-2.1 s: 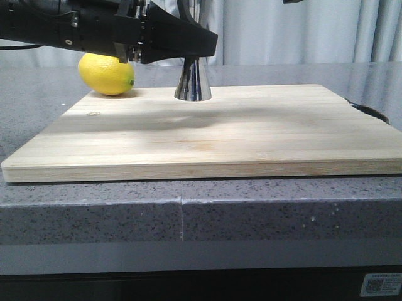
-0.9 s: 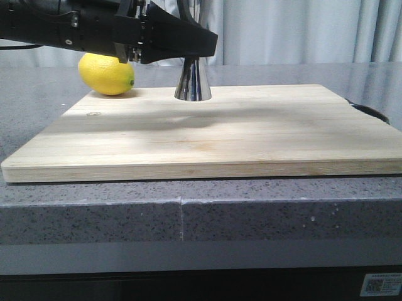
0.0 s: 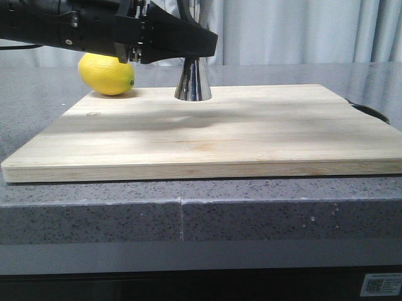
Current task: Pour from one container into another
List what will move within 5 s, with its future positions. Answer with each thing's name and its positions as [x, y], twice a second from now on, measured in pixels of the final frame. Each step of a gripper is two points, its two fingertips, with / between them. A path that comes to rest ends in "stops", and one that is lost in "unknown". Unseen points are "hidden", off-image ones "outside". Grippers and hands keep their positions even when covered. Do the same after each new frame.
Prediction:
small glass beaker: hidden hidden hidden hidden [270, 9] [278, 28] [285, 48] [295, 58] [300, 76] [294, 76] [293, 77]
robot's right gripper: outside outside outside outside outside [264, 23]/[287, 15] [270, 44]/[293, 38] [289, 55]/[312, 50] [289, 74]/[312, 68] [282, 76]/[304, 71] [281, 76]/[303, 71]

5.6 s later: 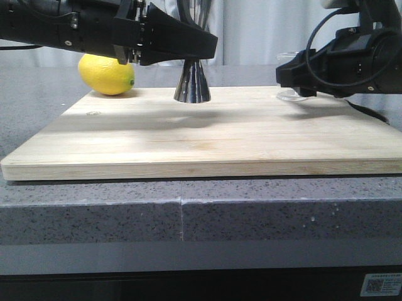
steel jigger: [193, 45] [193, 45] [193, 45] [193, 45] [193, 45] [193, 45] [193, 40] [177, 34] [173, 50] [166, 54] [164, 55]
robot's left gripper: [211, 46]/[214, 46] [211, 46]/[214, 46] [211, 46]/[214, 46] [211, 46]/[214, 46] [211, 46]/[214, 46] [211, 46]/[214, 46] [211, 40]/[215, 40] [193, 35]/[197, 35] [189, 52]/[193, 53] [180, 57]/[183, 58] [179, 58]/[182, 59]
robot's right gripper: [282, 77]/[305, 73] [283, 92]/[308, 86] [288, 84]/[314, 78] [298, 80]/[325, 73] [315, 61]/[344, 55] outside outside outside stops

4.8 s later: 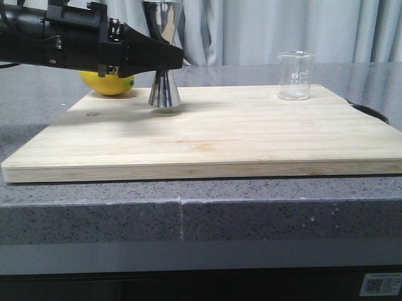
steel jigger: [163, 55] [164, 56] [164, 63] [165, 65] [164, 66] [161, 66] stops
robot's left gripper: [179, 57]/[182, 58] [179, 59]/[182, 60] [180, 68]/[183, 69] [180, 68]/[183, 69] [180, 70]/[183, 72] [180, 78]/[184, 81] [179, 79]/[185, 82] [178, 87]/[184, 89] [177, 87]/[181, 90] [157, 87]/[160, 90] [132, 70]/[134, 74]

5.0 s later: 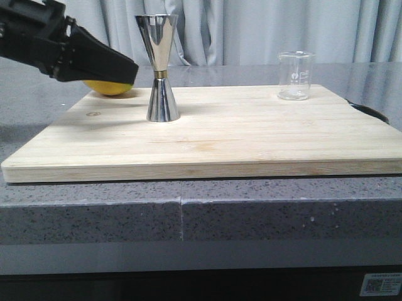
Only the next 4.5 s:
robot's left gripper: [132, 70]/[134, 74] outside outside outside stops

